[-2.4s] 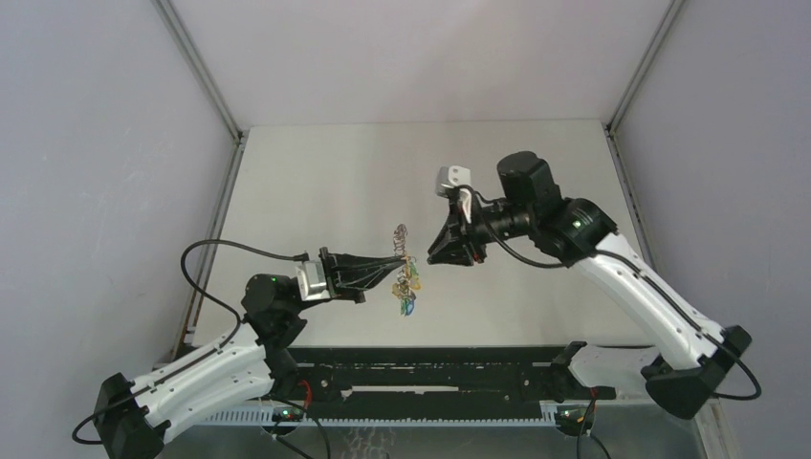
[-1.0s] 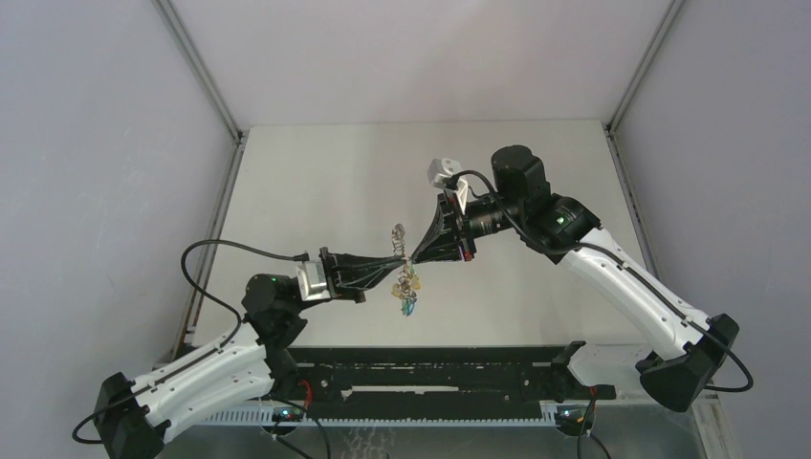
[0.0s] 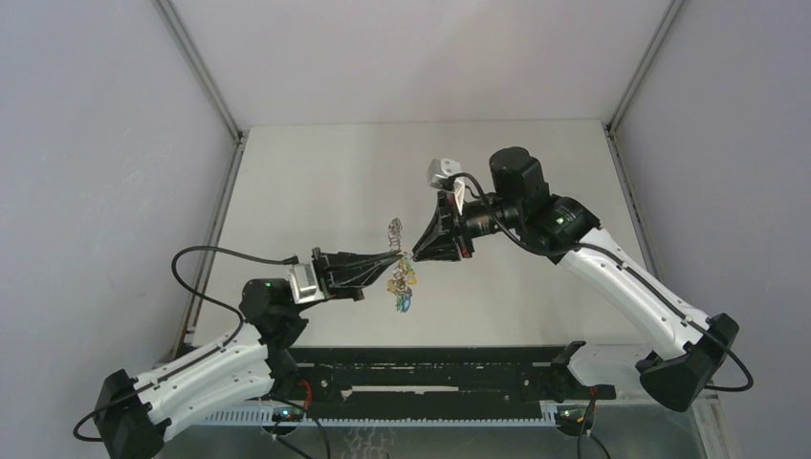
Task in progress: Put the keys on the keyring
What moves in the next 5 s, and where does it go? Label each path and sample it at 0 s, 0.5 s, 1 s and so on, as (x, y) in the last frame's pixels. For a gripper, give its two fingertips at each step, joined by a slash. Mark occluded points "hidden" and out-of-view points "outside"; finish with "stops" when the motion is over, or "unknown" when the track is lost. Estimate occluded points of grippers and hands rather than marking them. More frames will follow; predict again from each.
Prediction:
large keyring with tagged keys: (400, 268) (402, 268) (403, 268) (410, 268) (416, 268) (422, 267) (425, 270) stops
robot's left gripper: (399, 253)/(399, 253) (401, 253)/(401, 253) (401, 253)/(401, 253) (402, 253)/(402, 253) (393, 231)/(407, 261) (368, 228)/(394, 259) (395, 241)/(409, 267) (419, 253)/(423, 274) (424, 255)/(427, 270) (427, 261)/(429, 269) (428, 265)/(428, 265)
robot's right gripper: (413, 257)/(412, 252) (420, 259)/(418, 246) (410, 263)/(408, 251) (406, 257)/(406, 255) (413, 254)/(413, 253) (426, 251)/(426, 251) (429, 255)/(429, 254) (431, 260)/(431, 259) stops

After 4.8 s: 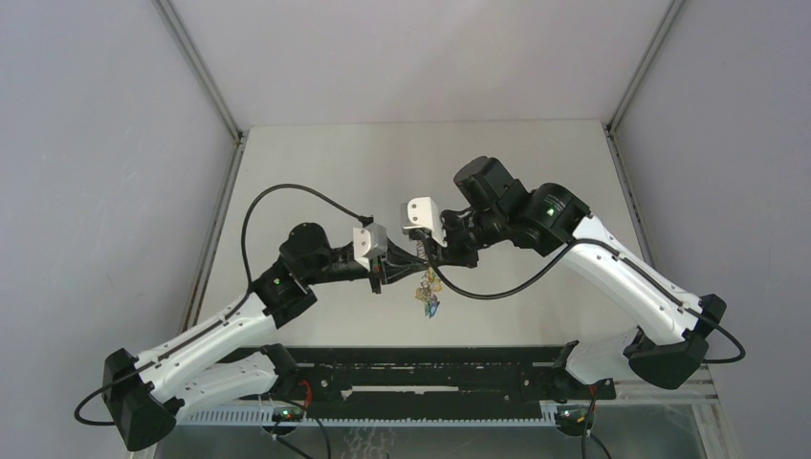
large keyring with tagged keys: (427, 275) (424, 270) (420, 265) (413, 261) (414, 262) (414, 260) (410, 260) (410, 264) (413, 269) stops
robot's left gripper: (429, 265)/(429, 265) (428, 264)/(428, 264) (422, 250)/(422, 250) (415, 248)/(415, 248) (414, 248)/(414, 248) (414, 246)/(414, 246) (407, 248)/(407, 248) (405, 245)/(405, 245) (413, 256)/(413, 256) stops
robot's right gripper: (430, 263)/(430, 263) (430, 264)/(430, 263) (439, 259)/(439, 249) (432, 252)/(432, 241) (423, 249)/(423, 240) (420, 246)/(420, 245) (420, 249)/(420, 248) (424, 251)/(423, 246) (425, 252)/(424, 241) (421, 258)/(419, 248) (421, 260)/(420, 255)

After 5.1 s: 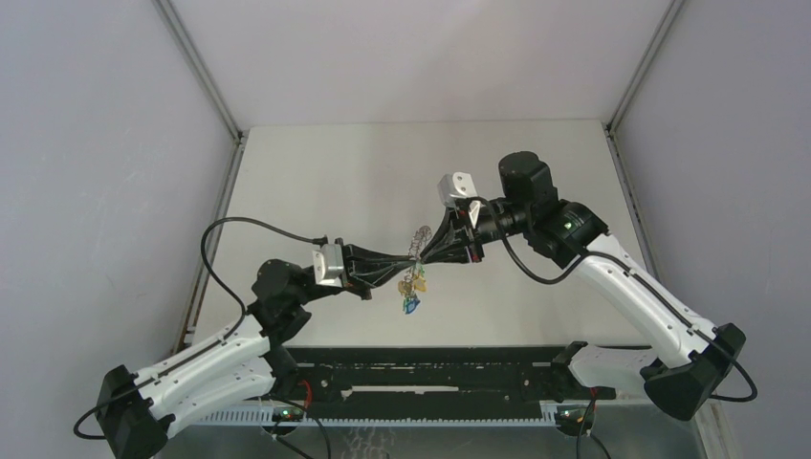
large keyring with tagged keys: (416, 270) (414, 270) (412, 271) (409, 270) (407, 268) (406, 266) (409, 265) (419, 264) (427, 265) (432, 270) (430, 273)

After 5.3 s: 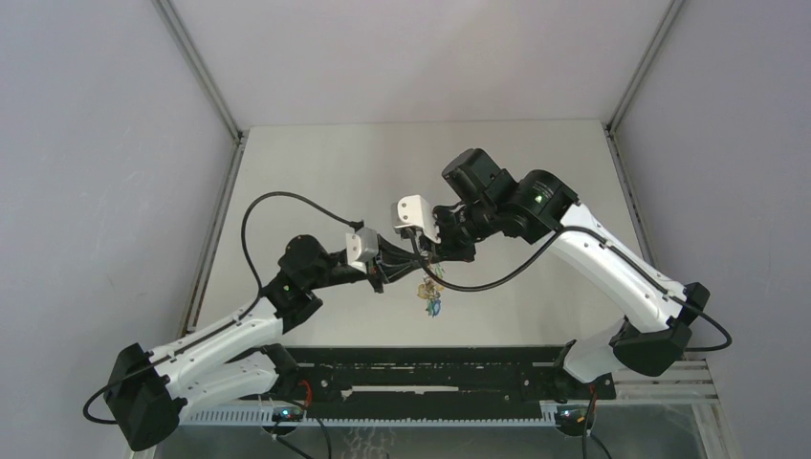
large keyring with tagged keys: (430, 275) (425, 269) (420, 261) (419, 263) (416, 263) (411, 262) (409, 258) (409, 259) (408, 260) (412, 264) (429, 255)
robot's left gripper: (429, 260)/(429, 260) (423, 253)/(423, 253) (417, 247)/(417, 247) (418, 250)/(418, 250) (418, 249)/(418, 249) (415, 246)/(415, 246) (411, 242)/(411, 242) (410, 242)/(410, 242) (409, 242)/(409, 242) (409, 243)/(410, 245) (411, 246)/(416, 262)
robot's right gripper: (430, 260)/(430, 259) (430, 258)/(430, 250) (433, 255)/(432, 245) (424, 248)/(424, 239) (425, 243)/(425, 242) (423, 244)/(423, 243) (423, 248)/(424, 238) (420, 248)/(419, 230) (409, 254)/(408, 243) (412, 251)/(412, 250) (428, 250)/(428, 249)

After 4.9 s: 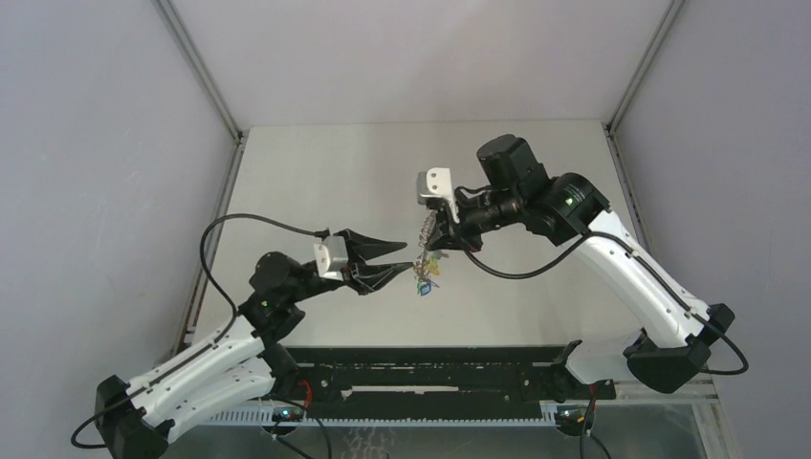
large keyring with tagged keys: (428, 254) (433, 263) (431, 269) (431, 268) (432, 266) (428, 269) (426, 269) (427, 271) (427, 271) (425, 267) (422, 263)
robot's left gripper: (407, 245)/(412, 261) (421, 260)/(421, 265) (425, 261)/(426, 268) (425, 256)/(427, 267) (419, 244)/(424, 262) (423, 252)/(426, 267) (429, 254)/(430, 264) (429, 258)/(430, 266) (429, 262)/(429, 262) (424, 256)/(424, 256) (422, 252)/(422, 252)
robot's right gripper: (426, 246)/(426, 245) (434, 258)/(434, 257) (432, 260)/(432, 260) (430, 256)/(430, 256) (433, 257)/(433, 256) (432, 259)/(432, 258) (431, 261)/(431, 260) (430, 262)/(430, 261) (432, 263)/(432, 262) (441, 257)/(440, 247) (427, 256)/(427, 248)

